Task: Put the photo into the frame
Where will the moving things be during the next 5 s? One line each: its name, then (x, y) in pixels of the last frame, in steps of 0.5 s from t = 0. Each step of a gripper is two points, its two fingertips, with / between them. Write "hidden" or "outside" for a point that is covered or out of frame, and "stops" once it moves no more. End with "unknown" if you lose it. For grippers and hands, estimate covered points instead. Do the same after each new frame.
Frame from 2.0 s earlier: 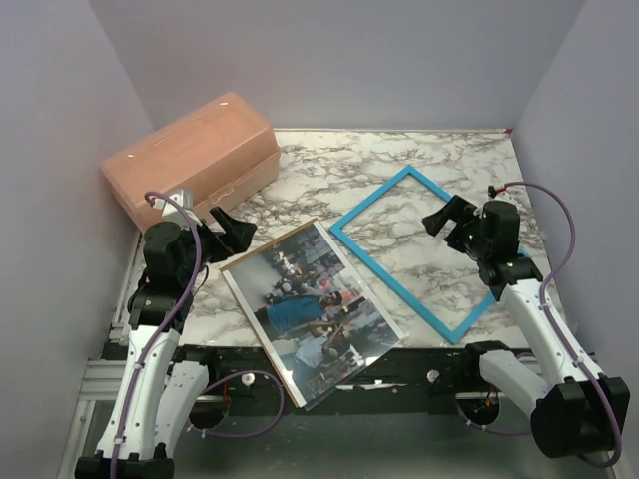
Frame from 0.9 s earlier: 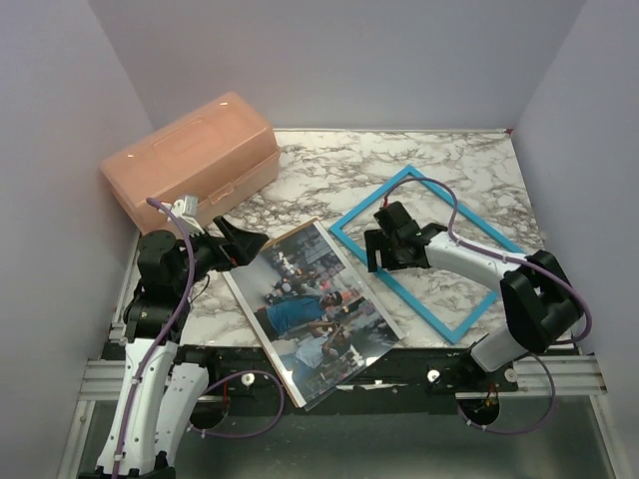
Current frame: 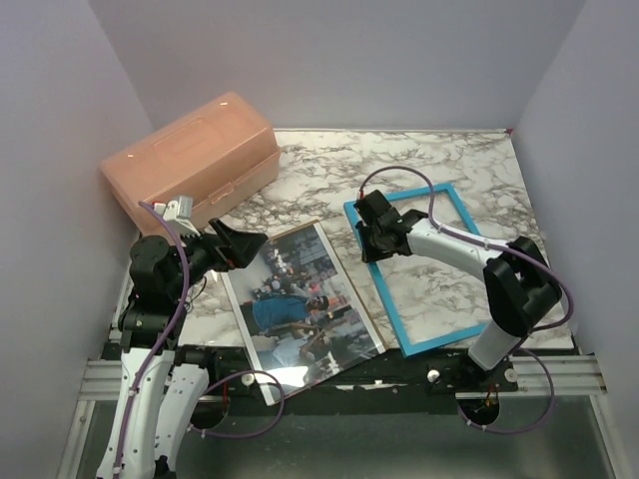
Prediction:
blue wooden picture frame: (429, 265) (406, 265) (401, 273) (401, 274) (399, 268) (388, 242) (386, 239) (387, 231) (357, 212) (281, 192) (286, 191)
robot's left gripper: (240, 236)/(265, 233) (240, 238)/(265, 234) (240, 241)/(266, 237) (239, 241)/(265, 238) (244, 239)/(269, 236) (295, 242)/(312, 239) (341, 249)/(355, 248) (354, 244)/(357, 243) (328, 239)/(332, 239) (269, 227)/(277, 226) (261, 232)/(270, 231)
robot's right gripper: (367, 258)/(373, 256) (343, 270)/(348, 267) (335, 282)/(355, 272) (336, 284)/(345, 279) (335, 270)/(341, 268) (328, 227)/(335, 226) (332, 213)/(338, 213) (331, 200)/(347, 201) (337, 188)/(369, 190) (333, 186)/(362, 186) (323, 193)/(351, 193)

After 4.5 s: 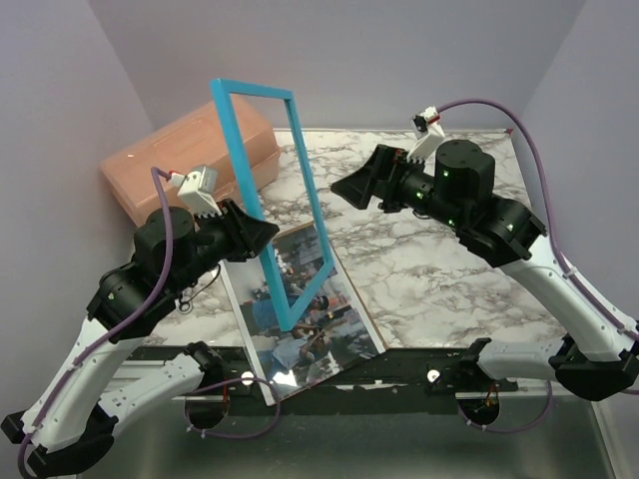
blue wooden picture frame: (281, 192) (286, 191) (291, 190) (306, 198) (323, 208) (326, 211) (326, 216) (326, 228) (329, 234) (335, 235) (347, 229)
clear glazing sheet: (301, 311) (301, 311) (301, 311) (297, 318) (294, 325) (292, 325) (292, 325) (290, 325) (288, 325) (288, 325) (284, 321)
robot's left gripper: (270, 227)/(277, 226) (261, 232)/(269, 231) (284, 212)/(293, 211) (310, 188)/(319, 187) (328, 183)/(337, 182) (336, 192)/(352, 191) (331, 204)/(354, 203) (333, 223)/(358, 222) (335, 235)/(365, 235) (315, 224)/(346, 227) (287, 234)/(323, 234)
robot's right gripper: (333, 186)/(363, 186) (323, 193)/(351, 193) (328, 196)/(357, 197) (349, 199)/(377, 206) (361, 204)/(387, 214) (367, 208)/(392, 220) (367, 192)/(386, 207) (359, 181)/(372, 198) (354, 179)/(362, 193) (357, 183)/(362, 191) (382, 180)/(390, 188)

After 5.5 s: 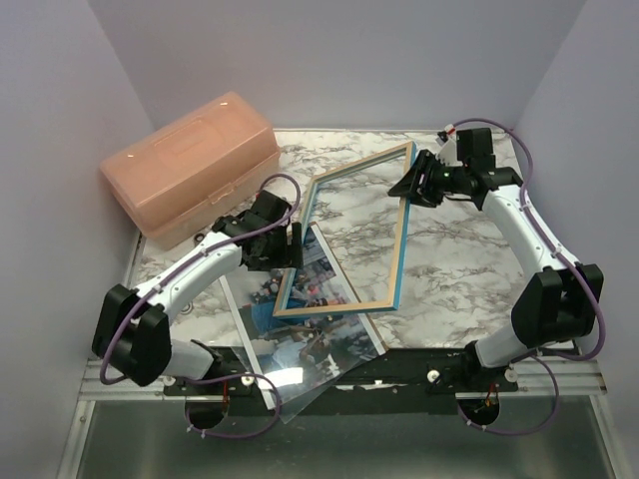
blue wooden picture frame: (350, 234) (352, 237) (354, 237) (357, 241) (361, 245) (383, 245) (399, 247) (399, 248) (399, 249) (410, 244) (422, 239)
robot's left gripper: (272, 268)/(301, 266) (278, 279)/(301, 277) (284, 278)/(298, 277) (291, 279)/(294, 278) (298, 275)/(301, 274) (321, 265)/(324, 264) (325, 265)/(348, 264) (292, 240)/(325, 239) (252, 224)/(287, 226) (257, 224)/(293, 226) (261, 225)/(297, 227)
robot's right gripper: (391, 192)/(401, 199) (394, 200)/(406, 207) (391, 201)/(409, 211) (394, 205)/(420, 217) (410, 211)/(440, 223) (407, 221)/(437, 233) (402, 232)/(430, 244) (352, 251)/(381, 255) (331, 265)/(352, 263) (344, 265)/(351, 264) (360, 266)/(367, 265)

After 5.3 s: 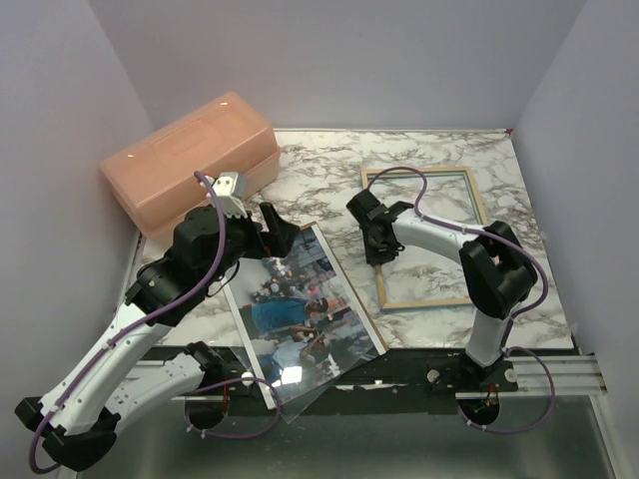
robot's left gripper: (262, 225)/(297, 227) (263, 226)/(299, 228) (263, 227)/(299, 229) (265, 225)/(300, 225) (268, 253)/(299, 243) (257, 272)/(289, 261) (257, 278)/(289, 268) (260, 281)/(289, 273) (262, 281)/(290, 274) (263, 283)/(290, 276) (263, 285)/(290, 279)
robot's right gripper: (374, 262)/(381, 262) (373, 265)/(380, 265) (355, 260)/(377, 259) (338, 265)/(366, 262) (338, 291)/(365, 286) (336, 300)/(362, 294) (333, 304)/(358, 299) (336, 302)/(357, 298) (335, 304)/(361, 300) (344, 315)/(370, 309) (361, 330)/(389, 327)

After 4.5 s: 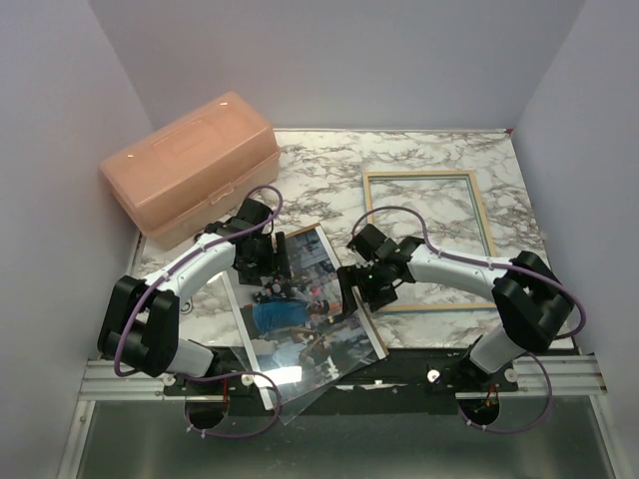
clear glazing sheet: (284, 321) (284, 321) (284, 320) (282, 310) (280, 307) (282, 304) (297, 300) (312, 297) (324, 292) (334, 282) (342, 271)
robot's left gripper: (263, 283)/(290, 276) (263, 285)/(290, 279) (265, 286)/(292, 281) (266, 288)/(292, 283) (267, 287)/(293, 282) (267, 286)/(293, 281) (269, 256)/(297, 252) (272, 252)/(300, 249) (273, 253)/(300, 250) (272, 257)/(300, 254) (275, 268)/(302, 264)
robot's right gripper: (344, 315)/(371, 309) (361, 331)/(389, 328) (359, 337)/(382, 337) (353, 320)/(371, 321) (344, 310)/(359, 315) (340, 307)/(345, 309) (351, 287)/(352, 287) (400, 283)/(402, 285) (388, 288)/(417, 301) (388, 285)/(423, 292) (395, 251)/(421, 264)

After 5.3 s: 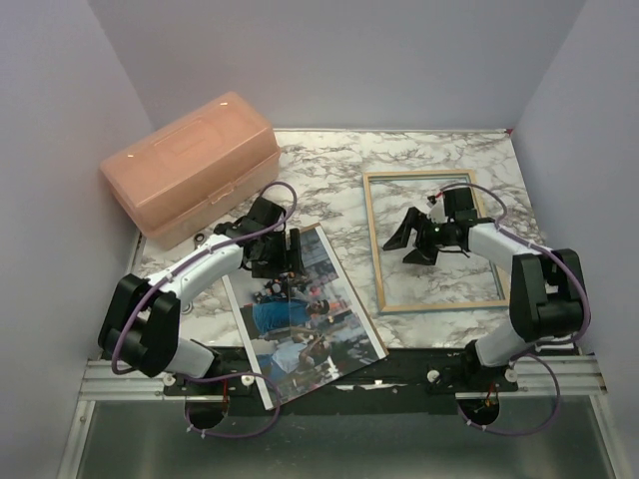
clear glazing sheet: (343, 267) (338, 267) (326, 267) (364, 258) (392, 256) (410, 258) (411, 259) (426, 253) (434, 218) (442, 186) (449, 165)
robot's left gripper: (277, 276)/(304, 272) (281, 281)/(306, 277) (285, 279)/(308, 275) (286, 278)/(310, 275) (283, 271)/(309, 268) (281, 272)/(307, 270) (282, 270)/(308, 268) (289, 267)/(315, 264) (315, 261)/(342, 259) (367, 253)/(396, 249) (367, 257)/(392, 253)
robot's right gripper: (385, 247)/(403, 259) (378, 247)/(389, 257) (367, 252)/(372, 258) (372, 244)/(372, 244) (395, 249)/(396, 249) (393, 255)/(405, 264) (384, 255)/(393, 265) (389, 254)/(389, 254) (432, 177)/(432, 177) (485, 163)/(485, 163) (502, 166)/(502, 166)

